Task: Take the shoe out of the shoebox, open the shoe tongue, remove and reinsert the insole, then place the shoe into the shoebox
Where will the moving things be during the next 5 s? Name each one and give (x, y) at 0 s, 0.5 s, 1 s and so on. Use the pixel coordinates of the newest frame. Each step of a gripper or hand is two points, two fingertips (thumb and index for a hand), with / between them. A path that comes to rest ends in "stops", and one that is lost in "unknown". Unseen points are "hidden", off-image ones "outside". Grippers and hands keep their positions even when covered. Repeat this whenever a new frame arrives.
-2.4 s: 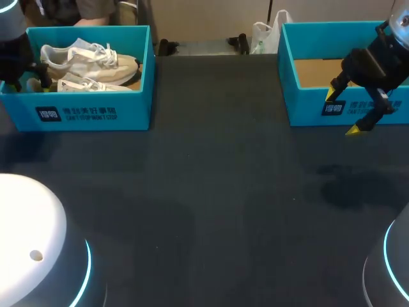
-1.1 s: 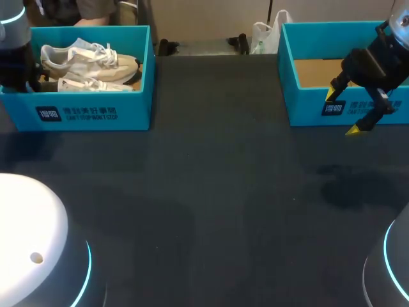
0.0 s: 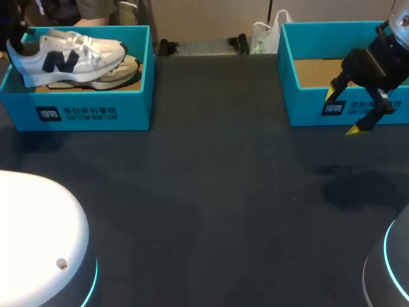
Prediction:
white sneaker with black logo: (67, 59) (57, 33) (54, 24) (53, 24) (57, 24) (73, 38) (89, 51) (104, 61) (121, 72) (163, 105) (200, 136)
human hand: outside (11, 55)/(2, 58) (11, 54)/(2, 58) (11, 54)/(2, 58) (11, 54)/(2, 58) (14, 52)/(4, 57) (16, 51)/(5, 57) stops
robot's left gripper: (15, 60)/(11, 60) (4, 36)/outside outside outside outside (13, 43)/(8, 42) (33, 57)/(28, 56) (34, 57)/(29, 56) (58, 73)/(52, 72) (94, 105)/(89, 104) (133, 135)/(128, 134)

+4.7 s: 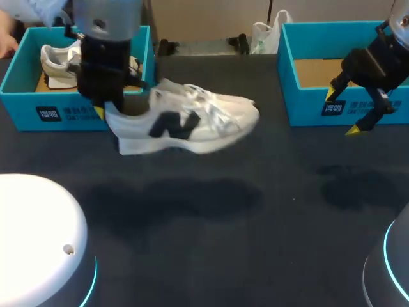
white sneaker with black logo: (180, 118) (213, 147) (213, 164) (213, 181) (217, 189) stops
robot's left gripper: (111, 118)/(106, 117) (141, 144)/(136, 143) (146, 161)/(141, 160) (149, 175)/(144, 174) (157, 185)/(153, 185) (163, 191)/(150, 189) (176, 183)/(141, 179) (173, 164)/(135, 167) (149, 157)/(112, 168) (138, 157)/(102, 170) (133, 153)/(98, 169)

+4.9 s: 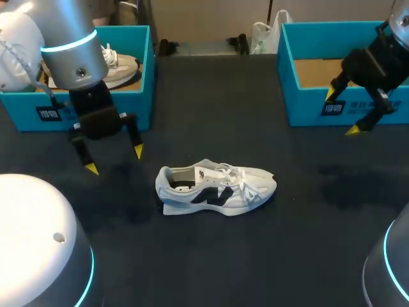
robot's left gripper: (135, 157)/(100, 172) (119, 141)/(92, 164) (115, 143)/(97, 170) (109, 151)/(99, 178) (107, 164)/(100, 191) (109, 164)/(102, 192) (127, 176)/(121, 205) (132, 177)/(126, 205) (140, 175)/(137, 203) (155, 178)/(155, 205) (170, 178)/(170, 205)

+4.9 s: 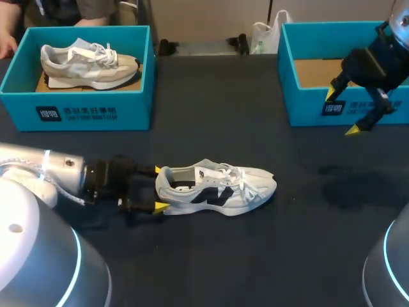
robot's left gripper: (167, 179)/(167, 205) (179, 179)/(179, 206) (185, 181)/(186, 205) stops
robot's right gripper: (348, 134)/(330, 104) (348, 134)/(330, 104) (348, 134)/(330, 104) (348, 134)/(330, 104) (325, 130)/(316, 99) (301, 134)/(312, 106) (298, 133)/(319, 108) (268, 128)/(302, 115) (240, 142)/(278, 139) (217, 162)/(254, 161) (207, 167)/(244, 166)

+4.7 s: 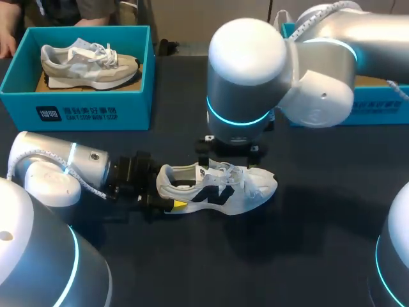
human hand: (15, 54)/(3, 58) (15, 54)/(3, 58) (15, 54)/(3, 58) (17, 50)/(6, 56) (20, 44)/(11, 53) outside outside outside outside outside outside
robot's right gripper: (209, 167)/(246, 166) (207, 167)/(244, 166) (195, 166)/(231, 166) (189, 173)/(224, 171) (191, 177)/(224, 172) (203, 179)/(235, 170) (211, 170)/(225, 165) (233, 166)/(234, 165) (258, 171)/(258, 171) (261, 182)/(266, 181) (244, 173)/(273, 167)

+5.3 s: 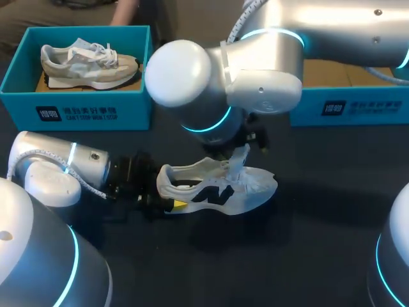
robot's right gripper: (227, 156)/(261, 149) (201, 135)/(232, 115) (179, 133)/(199, 103) (201, 140)/(202, 132) (206, 136)/(206, 136) (206, 136)/(206, 136) (208, 146)/(208, 146) (192, 165)/(192, 165) (197, 177)/(197, 177) (202, 183)/(202, 179) (202, 188)/(200, 175)

